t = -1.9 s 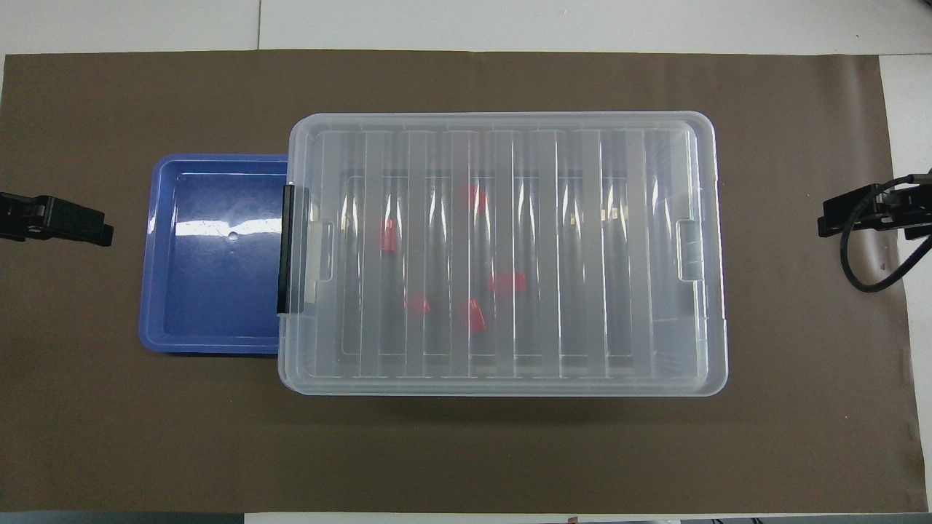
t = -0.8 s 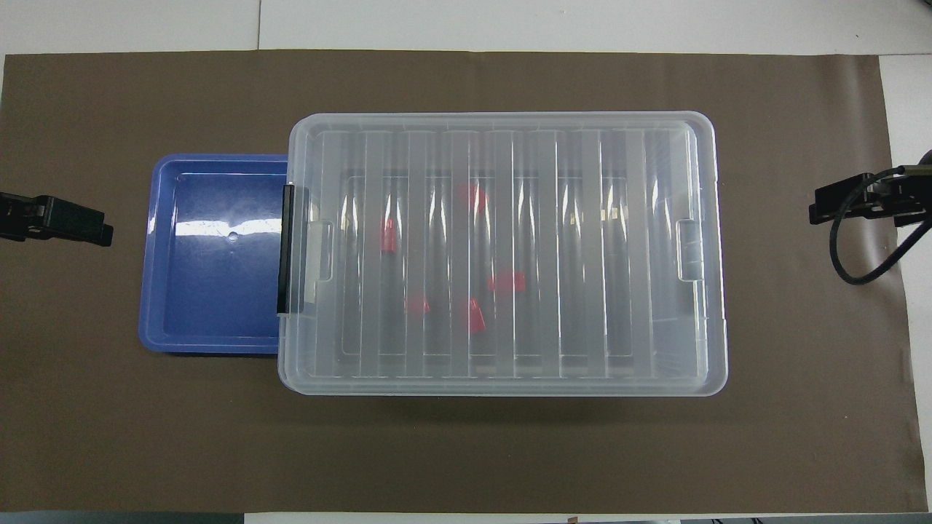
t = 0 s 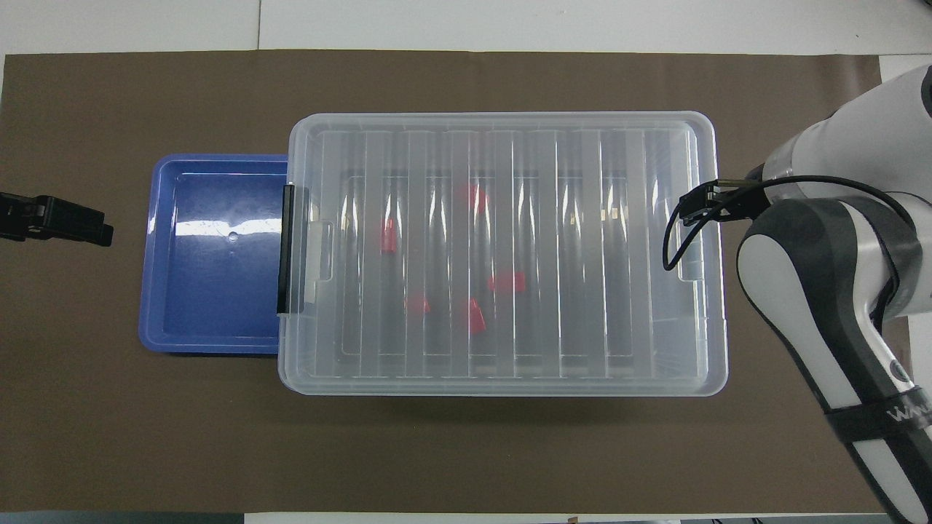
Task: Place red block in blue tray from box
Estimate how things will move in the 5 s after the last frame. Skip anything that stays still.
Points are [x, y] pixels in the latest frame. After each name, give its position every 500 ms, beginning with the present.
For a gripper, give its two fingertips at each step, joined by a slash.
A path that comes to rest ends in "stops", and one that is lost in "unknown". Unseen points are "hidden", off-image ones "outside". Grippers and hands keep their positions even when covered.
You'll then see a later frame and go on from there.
clear ribbed plastic lid: [502, 253] [502, 253] [516, 252] [543, 252] [579, 253] [613, 255] [636, 255] [645, 255] stops
robot's left gripper: [97, 233]/[15, 230] [97, 233]/[15, 230] [97, 233]/[15, 230] [97, 233]/[15, 230] [97, 237]/[15, 234] [99, 237]/[17, 234] [124, 237]/[43, 230] [257, 236]/[182, 226] [358, 241]/[293, 234] [400, 237]/[343, 232] [410, 242]/[359, 240]
robot's right gripper: [754, 222]/[690, 217] [764, 233]/[702, 230] [778, 235]/[717, 233] [805, 231]/[744, 233] [847, 227]/[787, 233] [877, 228]/[817, 238] [900, 229]/[841, 241] [912, 232]/[852, 244] [916, 216]/[853, 230] [913, 221]/[839, 228] [915, 227]/[838, 232]

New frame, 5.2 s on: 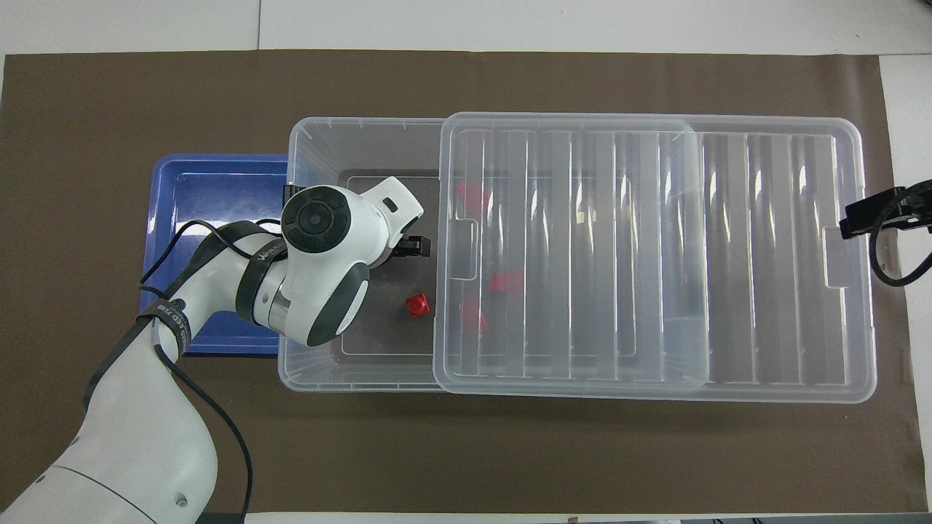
red block: hidden hidden [373, 234] [317, 224] [249, 215] [209, 215] [227, 228] stops
robot's left gripper: [411, 243]/[362, 241] [395, 242]/[377, 241] [382, 242]/[361, 241] [340, 248]/[317, 248] [223, 226]/[200, 226] [225, 236]/[204, 235] [234, 238]/[216, 237] [243, 236]/[194, 235] [190, 219]/[125, 218] [104, 201]/[24, 203] [72, 215]/outside
robot's right gripper: [929, 222]/[849, 228] [929, 222]/[850, 228] [929, 222]/[849, 228] [930, 222]/[850, 228] [930, 222]/[850, 228] outside/[852, 225] outside/[853, 225] outside/[855, 225] outside/[928, 220] [908, 230]/[907, 230] [879, 231]/[878, 231]

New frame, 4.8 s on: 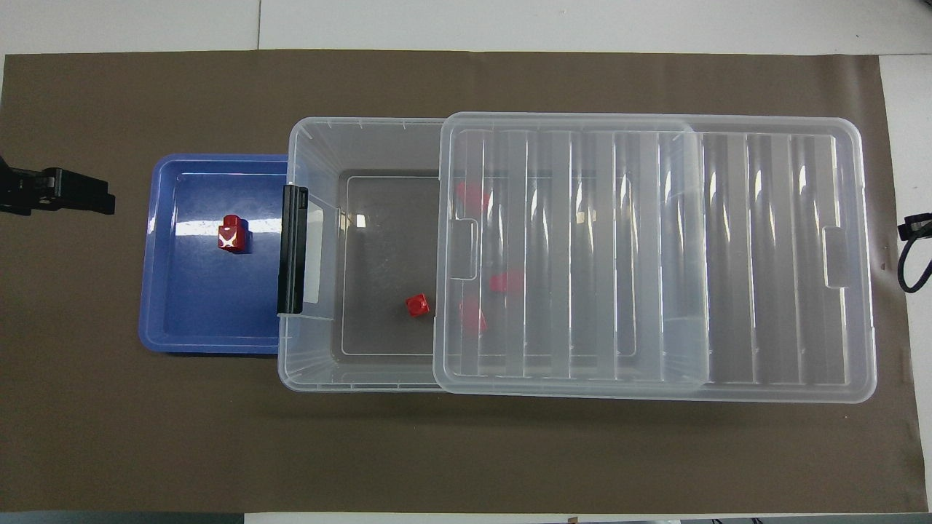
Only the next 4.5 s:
clear ribbed plastic lid: [652, 255] [651, 255] [637, 254] [595, 252] [546, 252] [524, 252] [504, 253] stops
robot's left gripper: [70, 204]/outside [76, 226]/outside stops
robot's right gripper: [893, 230]/[892, 230] [872, 235]/[871, 235] [852, 231]/[851, 231] [810, 225]/[809, 225] [759, 223]/[758, 223] [729, 226]/[728, 226] [722, 228]/[721, 227] [796, 225]/[776, 223] [903, 239]/[825, 234] [906, 234]/[827, 229]

